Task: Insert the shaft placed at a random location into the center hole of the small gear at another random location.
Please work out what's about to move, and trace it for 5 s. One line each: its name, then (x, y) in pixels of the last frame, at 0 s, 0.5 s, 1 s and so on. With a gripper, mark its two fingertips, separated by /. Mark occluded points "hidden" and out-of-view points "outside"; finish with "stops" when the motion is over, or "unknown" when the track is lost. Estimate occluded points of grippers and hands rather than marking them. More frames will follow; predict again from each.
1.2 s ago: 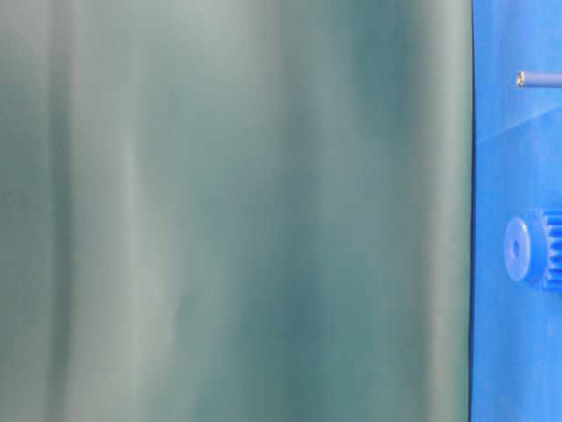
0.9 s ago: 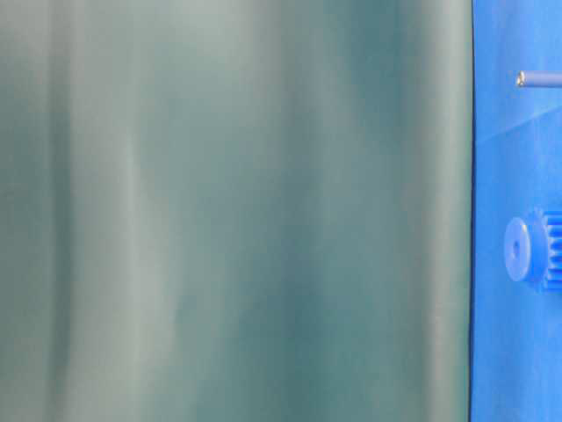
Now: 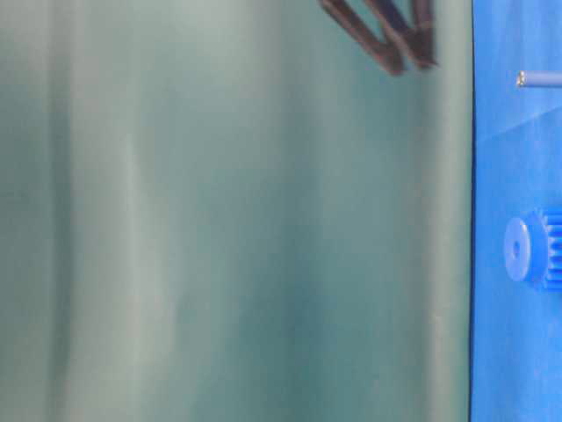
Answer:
light blue shaft with metal tip: (551, 80) (551, 80) (551, 80) (537, 81) (477, 88) (464, 129) (450, 237) (474, 252) (503, 249) (517, 249) (528, 247)
black robot gripper: (428, 66)/(397, 71) (533, 84)/(495, 81) (537, 90)/(516, 89) (520, 91)/(510, 92) (458, 98)/(449, 99) (446, 140)/(438, 140) (433, 249)/(426, 247) (457, 263)/(450, 260) (485, 260)/(478, 258) (500, 261)/(493, 258) (511, 259)/(504, 256)

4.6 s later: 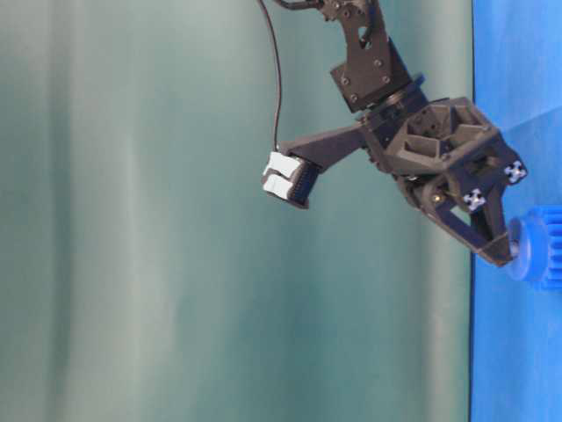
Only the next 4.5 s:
light blue shaft with metal tip: (521, 249) (530, 247) (534, 247) (538, 248) stops
black robot gripper: (504, 261)/(497, 258) (513, 258)/(506, 256) (478, 264)/(471, 259) (442, 269)/(435, 263) (416, 207)/(403, 203) (395, 102)/(372, 102) (367, 47)/(348, 57) stops

